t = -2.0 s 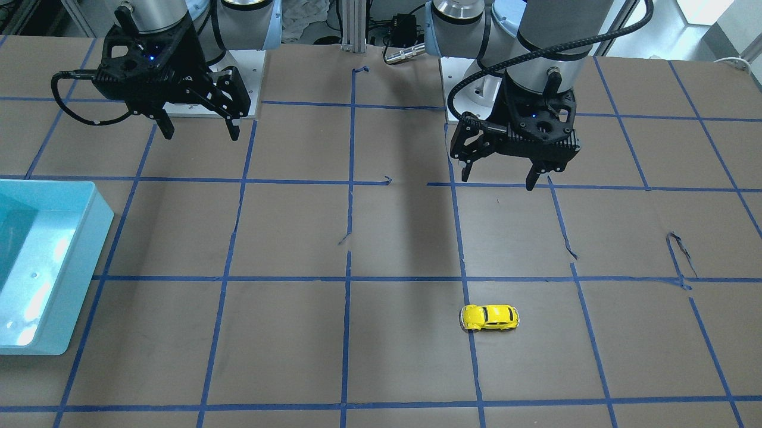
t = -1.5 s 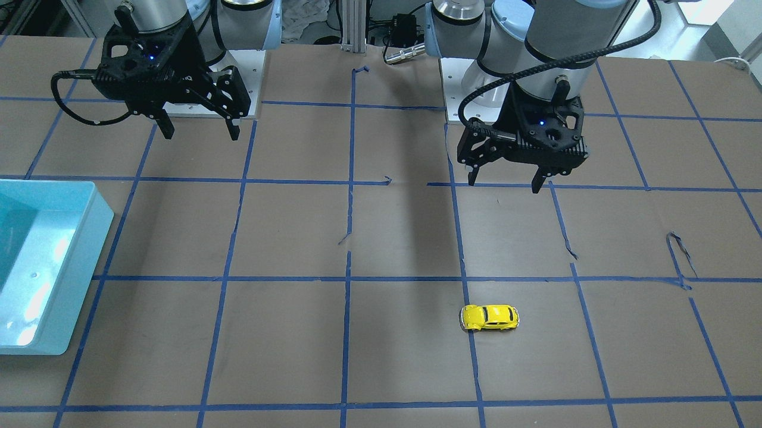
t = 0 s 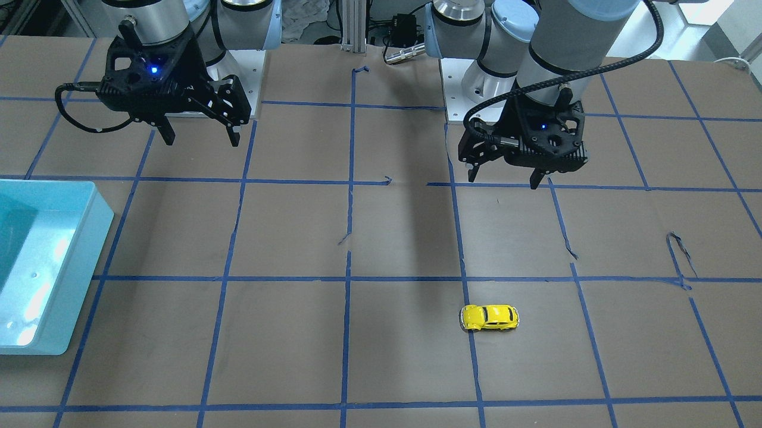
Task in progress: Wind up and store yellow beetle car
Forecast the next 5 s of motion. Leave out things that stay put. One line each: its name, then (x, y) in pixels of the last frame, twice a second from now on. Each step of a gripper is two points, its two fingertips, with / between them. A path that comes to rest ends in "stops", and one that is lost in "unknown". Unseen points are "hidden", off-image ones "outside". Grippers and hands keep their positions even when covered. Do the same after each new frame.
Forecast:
yellow toy car: (489, 317) (489, 317) (489, 317) (489, 317) (489, 317) (489, 317) (489, 317) (489, 317) (489, 317) (489, 317) (508, 318)
robot's left gripper: (529, 185)/(473, 179) (517, 189)/(461, 180) (513, 210)/(458, 195) (506, 256)/(458, 228) (502, 317)/(478, 275) (502, 337)/(496, 292) (494, 335)/(487, 291) (494, 336)/(482, 293) (493, 335)/(485, 298) (494, 333)/(488, 301) (501, 328)/(497, 308)

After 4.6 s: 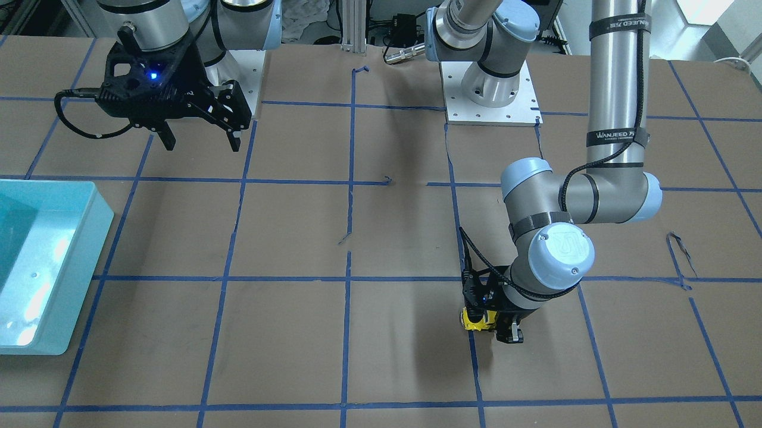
yellow toy car: (489, 317) (516, 318) (542, 319) (532, 321) (419, 325) (306, 330) (211, 334) (168, 337) (125, 341) (105, 342) (105, 342)
robot's left gripper: (494, 330)/(489, 304) (509, 329)/(505, 309) (543, 330)/(539, 310) (570, 329)/(566, 309) (588, 336)/(578, 300) (582, 332)/(564, 287) (545, 294)/(513, 250) (544, 241)/(491, 209) (544, 209)/(485, 193) (542, 186)/(483, 177) (544, 176)/(485, 169)
robot's right gripper: (235, 147)/(176, 146) (235, 147)/(176, 146) (235, 147)/(176, 147) (235, 147)/(176, 147) (235, 147)/(176, 147) (235, 147)/(176, 147) (235, 148)/(176, 147) (235, 148)/(175, 147) (230, 147)/(169, 153) (190, 183)/(129, 207) (144, 235)/(90, 273)

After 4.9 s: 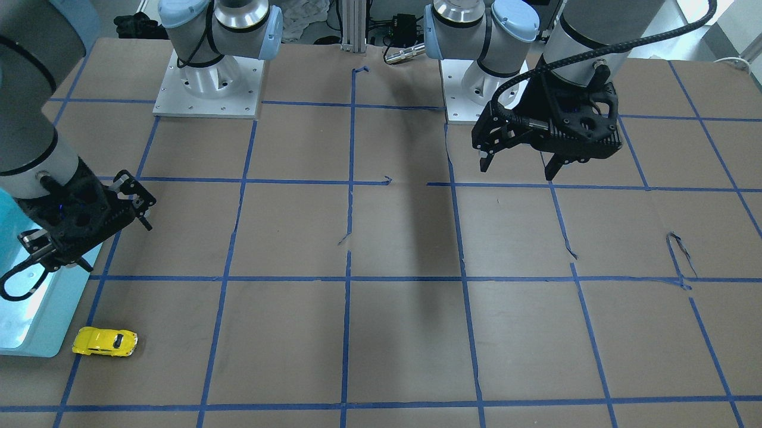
yellow toy car: (105, 342) (105, 342) (105, 342) (105, 342) (102, 337) (96, 326) (90, 314) (76, 297) (52, 273) (29, 249) (26, 248)
robot's right gripper: (149, 227)/(94, 264) (144, 284)/(97, 324) (130, 305)/(102, 353) (115, 312)/(92, 359) (119, 319)/(98, 364) (117, 333)/(107, 356) (118, 320)/(107, 345) (64, 269)/(50, 293) (13, 229)/outside (22, 226)/(11, 246) (38, 246)/(27, 265)

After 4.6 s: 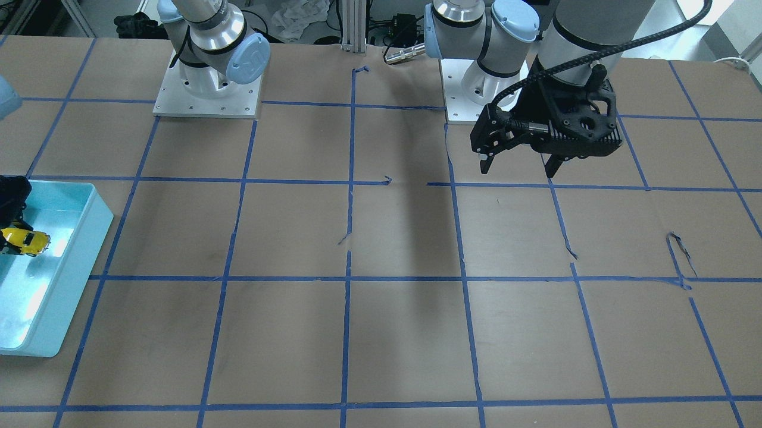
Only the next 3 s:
yellow toy car: (21, 241) (28, 251) (33, 259) stops
robot's right gripper: (27, 233)/(16, 252) (42, 245)/(30, 265) (32, 222)/(3, 264) (19, 181)/outside (98, 138)/(45, 182) (206, 131)/(144, 155) (224, 153)/(158, 157)

